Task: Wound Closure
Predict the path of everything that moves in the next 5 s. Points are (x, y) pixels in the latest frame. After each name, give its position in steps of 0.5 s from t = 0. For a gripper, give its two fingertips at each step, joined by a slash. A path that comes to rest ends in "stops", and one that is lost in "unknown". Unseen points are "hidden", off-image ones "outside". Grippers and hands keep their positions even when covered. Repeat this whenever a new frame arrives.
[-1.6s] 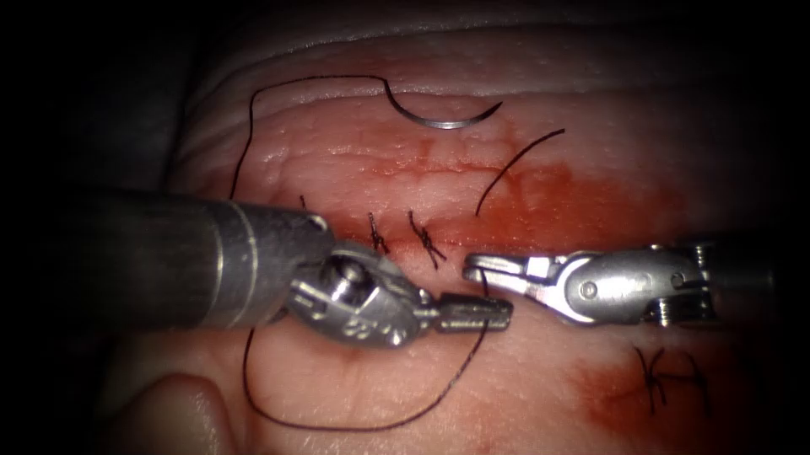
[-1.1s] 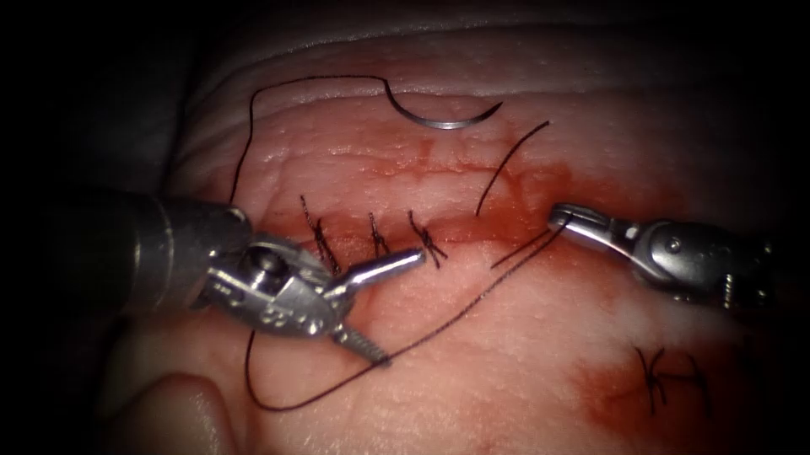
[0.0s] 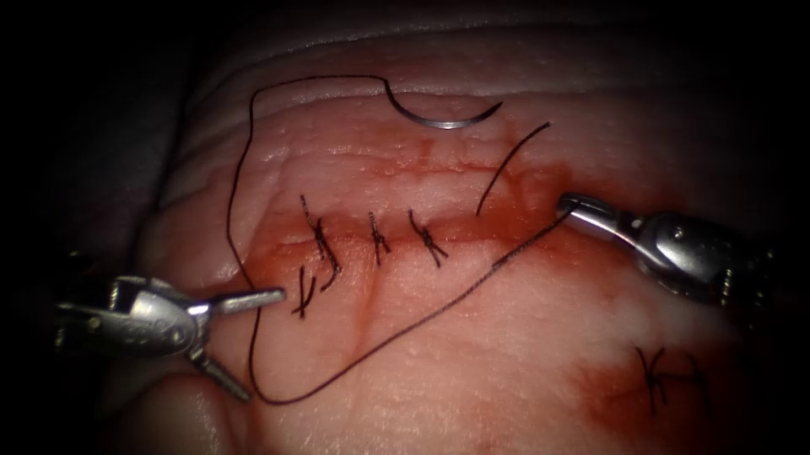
black suture thread: (362, 245) (362, 246) (362, 246) (362, 240) (362, 231) (362, 190) (365, 152) (380, 153) (393, 156) (388, 162) (382, 167)
left gripper: (285, 294)/(248, 398) (290, 313)/(264, 395) (295, 331)/(280, 392) (299, 334)/(291, 374) (303, 333)/(300, 351) (286, 245)/(286, 255) (283, 155)/(284, 167) (335, 143)/(337, 155) (380, 140)/(383, 152) (384, 168)/(387, 180) (389, 196)/(391, 209)
right gripper: (562, 198)/(557, 211) (561, 199)/(557, 211) (561, 200)/(557, 211) (560, 201)/(556, 213) (559, 203)/(555, 215) (585, 183)/(580, 226) (569, 138)/(564, 186) (474, 126)/(471, 138) (427, 164)/(424, 183) (425, 163)/(420, 197) (423, 162)/(416, 211)

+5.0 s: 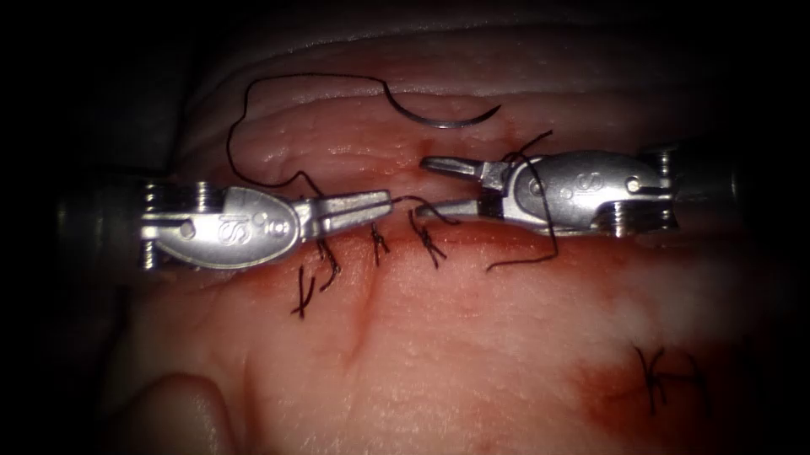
black suture thread: (382, 167) (390, 169) (397, 172) (400, 173) (401, 172) (401, 172) (396, 169) (395, 166) (392, 159) (402, 142) (411, 130)
left gripper: (389, 196)/(391, 209) (410, 188)/(412, 200) (432, 180)/(432, 191) (451, 188)/(451, 198) (469, 207)/(469, 217) (486, 225)/(486, 236) (486, 221)/(486, 234) (468, 185)/(468, 196) (451, 99)/(452, 110) outside outside
right gripper: (423, 162)/(416, 211) (430, 180)/(424, 232) (437, 198)/(431, 252) (455, 192)/(445, 243) (480, 172)/(463, 213) (505, 151)/(481, 184) (491, 145)/(476, 171) (472, 188)/(468, 197) (483, 229)/(476, 241) (487, 262)/(479, 274) (491, 296)/(482, 308)

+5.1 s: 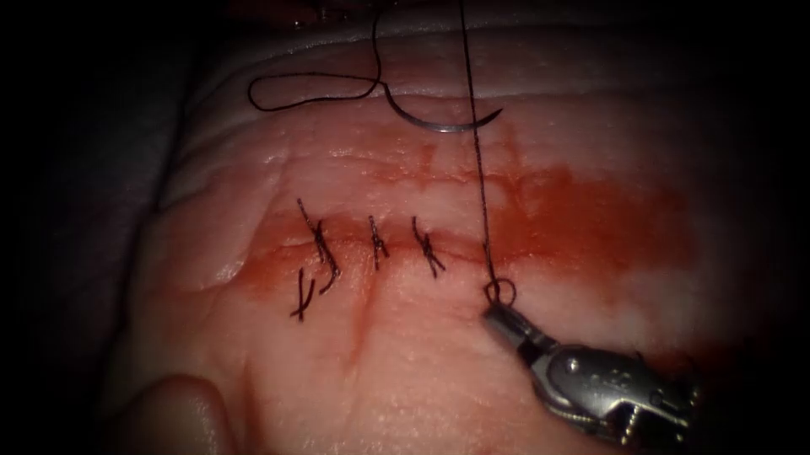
black suture thread: (411, 131) (411, 127) (410, 124) (410, 125) (410, 130) (412, 143) (409, 158) (406, 175) (408, 193) (411, 193) (410, 199)
left gripper: outside outside outside outside outside outside outside (392, 185)/(392, 197) (431, 249)/(431, 262) (457, 238)/(457, 250) (456, 229)/(456, 239)
right gripper: (492, 305)/(483, 317) (488, 301)/(479, 313) (483, 303)/(473, 315) (477, 314)/(468, 325) (480, 318)/(463, 338) (494, 297)/(471, 326) (506, 242)/(493, 261) (504, 180)/(498, 193) (481, 139)/(476, 151) (467, 190)/(469, 203) (473, 266)/(480, 278)

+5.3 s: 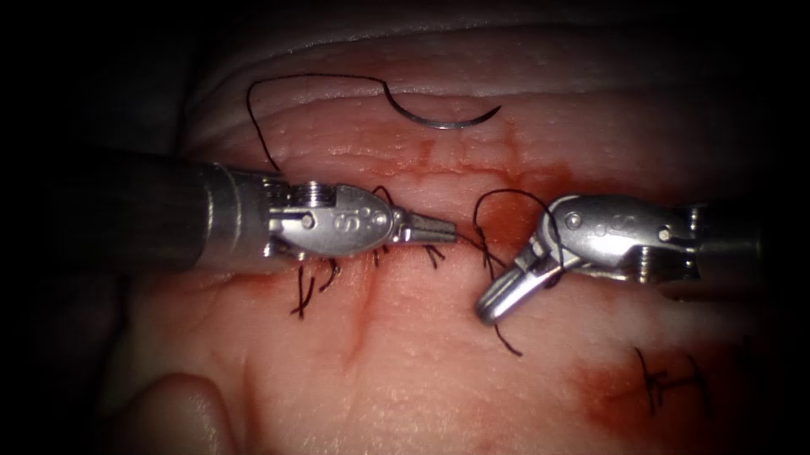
black suture thread: (410, 205) (411, 210) (410, 213) (408, 215) (389, 235) (378, 260) (379, 282) (380, 303) (380, 307) (404, 269) (418, 217)
left gripper: (456, 227)/(456, 238) (438, 231)/(437, 243) (434, 238)/(433, 250) (427, 267)/(427, 278) (410, 353)/(409, 365) outside outside outside outside (448, 330)/(444, 348) (452, 198)/(449, 215)
right gripper: (478, 311)/(487, 321) (478, 298)/(534, 353) (480, 322)/(506, 349) (479, 318)/(487, 331) (481, 261)/(488, 273) (482, 217)/(489, 229) (481, 187)/(487, 200) (479, 158)/(485, 171) (475, 148)/(480, 162) (499, 133)/(505, 193) (473, 191)/(474, 216)

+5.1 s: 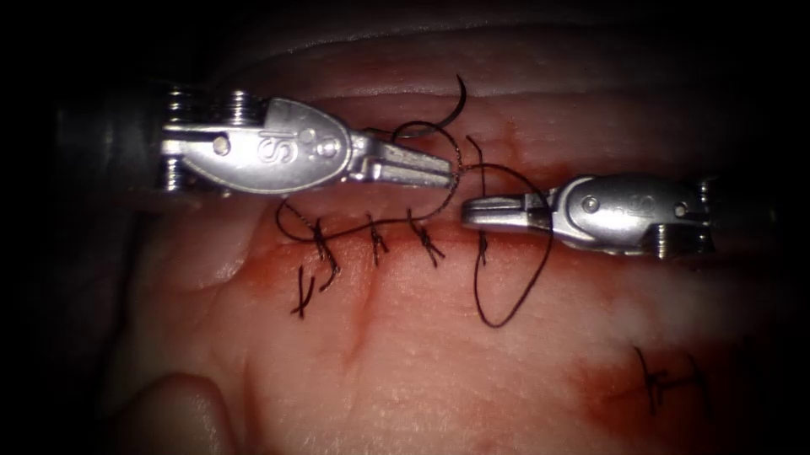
black suture thread: (420, 206) (417, 214) (414, 221) (414, 227) (415, 227) (413, 226) (401, 197) (393, 159) (390, 146) stops
left gripper: (453, 166)/(451, 182) (455, 214)/(453, 230) (458, 263)/(456, 278) (466, 303)/(466, 317) (471, 301)/(471, 314) (472, 293)/(472, 307) (435, 198)/(434, 210) (399, 45)/(398, 55) (407, 6)/(406, 12) outside outside
right gripper: (464, 206)/(464, 220) (474, 187)/(464, 206) (483, 167)/(464, 192) (495, 144)/(461, 176) (482, 148)/(463, 167) (468, 152)/(463, 161) (463, 169)/(457, 179) (473, 203)/(465, 215) (482, 236)/(476, 248) (485, 259)/(477, 271) (478, 272)/(472, 286)

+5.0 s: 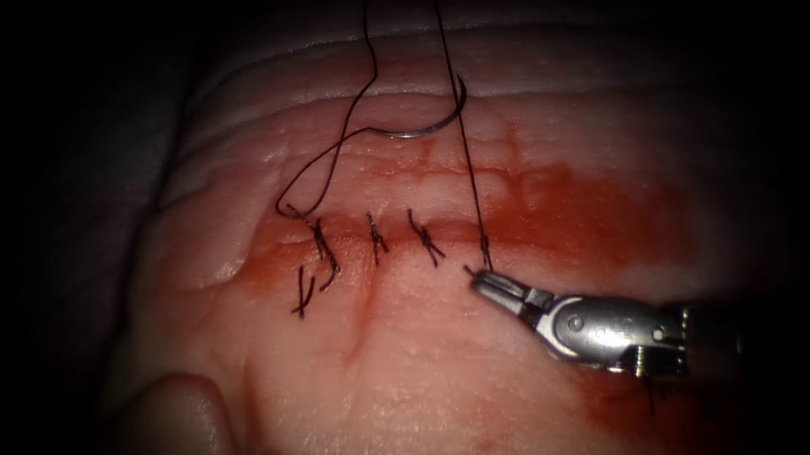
black suture thread: (389, 144) (383, 144) (394, 159) (391, 161) (389, 163) (386, 164) (388, 165) (391, 166) (390, 180) (366, 234) (342, 287)
left gripper: outside outside (361, 14)/(359, 24) (361, 14)/(361, 26) (362, 14)/(362, 27) (362, 14)/(363, 29) (377, 18)/(378, 35) (389, 25)/(391, 42) (391, 37)/(394, 54) outside outside
right gripper: (478, 272)/(472, 286) (476, 278)/(470, 291) (544, 234)/(504, 298) (516, 213)/(475, 275) (488, 193)/(446, 251) (459, 172)/(416, 227) (453, 167)/(411, 222) (445, 167)/(411, 212) (451, 178)/(441, 192) (542, 164)/(520, 193) (632, 150)/(600, 194)

